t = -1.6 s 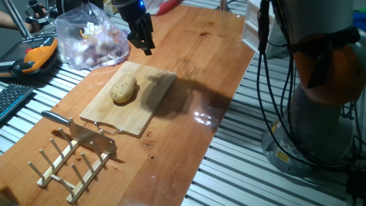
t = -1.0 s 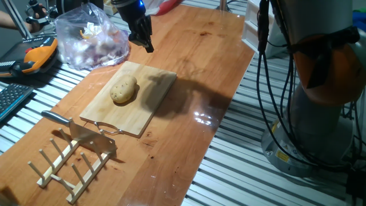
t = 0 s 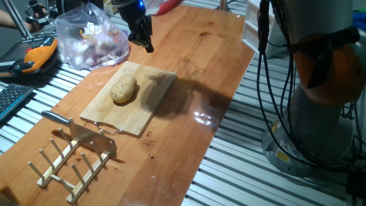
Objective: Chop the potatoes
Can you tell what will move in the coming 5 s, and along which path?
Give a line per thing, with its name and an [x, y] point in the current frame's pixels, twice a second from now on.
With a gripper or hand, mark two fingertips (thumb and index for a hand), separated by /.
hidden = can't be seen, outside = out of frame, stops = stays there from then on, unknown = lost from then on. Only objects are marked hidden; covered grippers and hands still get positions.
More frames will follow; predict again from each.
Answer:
human hand on the left: [38, 24]/[44, 11] [38, 24]/[44, 11] [38, 24]/[44, 11] [38, 24]/[44, 11] [38, 24]/[44, 11] [38, 24]/[44, 11] [38, 24]/[44, 11] [38, 24]/[44, 11] [38, 23]/[44, 11] [36, 18]/[43, 7] [34, 11]/[40, 2]

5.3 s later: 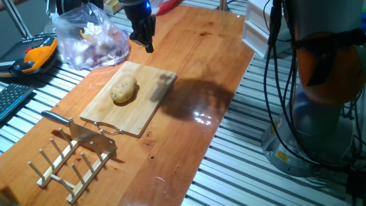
gripper: [149, 52]/[149, 52] [146, 52]/[146, 52] [126, 52]/[126, 52] [119, 74]/[119, 74] [109, 84]/[109, 84] [104, 89]/[104, 89] [92, 98]/[98, 94] [86, 114]/[93, 108] [82, 123]/[90, 118] [79, 129]/[87, 123] [80, 134]/[88, 128]

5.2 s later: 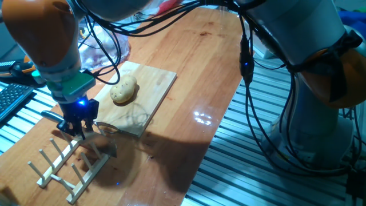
steel cleaver: [85, 134] [84, 134] [83, 134] [84, 127] [89, 111] [93, 94] [102, 86] [111, 80] [114, 77] [113, 75] [111, 75]
gripper: [80, 135]/[88, 130] [83, 135]/[86, 133] [83, 134]/[83, 134] [83, 127]/[83, 127] [88, 112]/[88, 111] [92, 88]/[92, 88] [102, 84]/[103, 84] [113, 77]/[113, 77] [115, 75]/[115, 75] [114, 73]/[114, 72] [112, 73]/[112, 73]

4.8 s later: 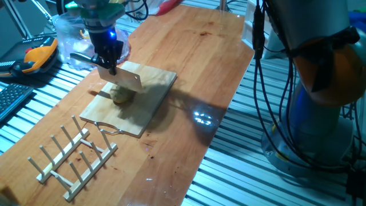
steel cleaver: [112, 74] [110, 77] [110, 79] [110, 82] [110, 83] [110, 84] [110, 87] [111, 90] stops
gripper: [112, 73]/[113, 73] [111, 76]/[112, 75] [112, 80]/[112, 80] [111, 81]/[111, 81] [110, 82]/[111, 81] [110, 83]/[110, 82] [110, 85]/[111, 85] [111, 89]/[112, 89] stops

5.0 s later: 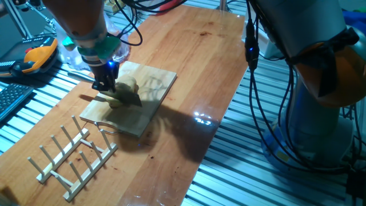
steel cleaver: [111, 91] [112, 94] [112, 94] [111, 91] [112, 89] [112, 87] [109, 87] [99, 87] [92, 99] [85, 112] [75, 122]
gripper: [111, 90]/[111, 90] [111, 93]/[111, 93] [111, 94]/[111, 94] [109, 90]/[110, 90] [112, 86]/[112, 86] [112, 85]/[112, 85] [111, 85]/[112, 85] [102, 84]/[102, 84] [91, 92]/[92, 91] [83, 108]/[84, 108] [72, 119]/[73, 119]

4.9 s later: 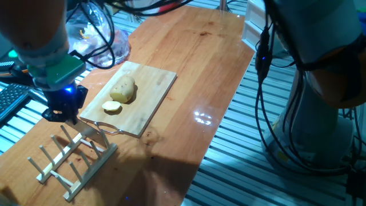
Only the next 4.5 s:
steel cleaver: [75, 122] [77, 121] [79, 126] [81, 132] [83, 135] [82, 136] stops
gripper: [72, 119]/[73, 119] [74, 116]/[74, 116] [75, 123]/[76, 122] [79, 130]/[80, 130] [81, 134]/[81, 133] [81, 137]/[83, 135] [76, 130]/[79, 128] [80, 118]/[82, 117] [82, 107]/[82, 107] [84, 106]/[84, 106]

